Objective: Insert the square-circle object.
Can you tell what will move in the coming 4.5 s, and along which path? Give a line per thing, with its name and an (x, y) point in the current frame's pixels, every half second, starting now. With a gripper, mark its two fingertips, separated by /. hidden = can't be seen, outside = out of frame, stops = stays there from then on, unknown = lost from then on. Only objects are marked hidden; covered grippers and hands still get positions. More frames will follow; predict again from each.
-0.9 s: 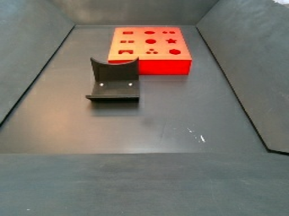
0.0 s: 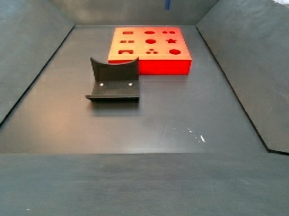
blue two-pronged square-circle peg: (168, 1) (167, 6) (165, 9) (165, 10) (166, 10) (171, 12) (171, 14) (171, 16) (170, 19) (167, 25)
robot gripper: outside outside (168, 5)/(161, 4) (168, 6)/(163, 4) (168, 7)/(165, 5) (172, 9)/(171, 7) (172, 11)/(171, 9) (172, 14)/(171, 12) (170, 19)/(170, 17) (167, 25)/(167, 22)

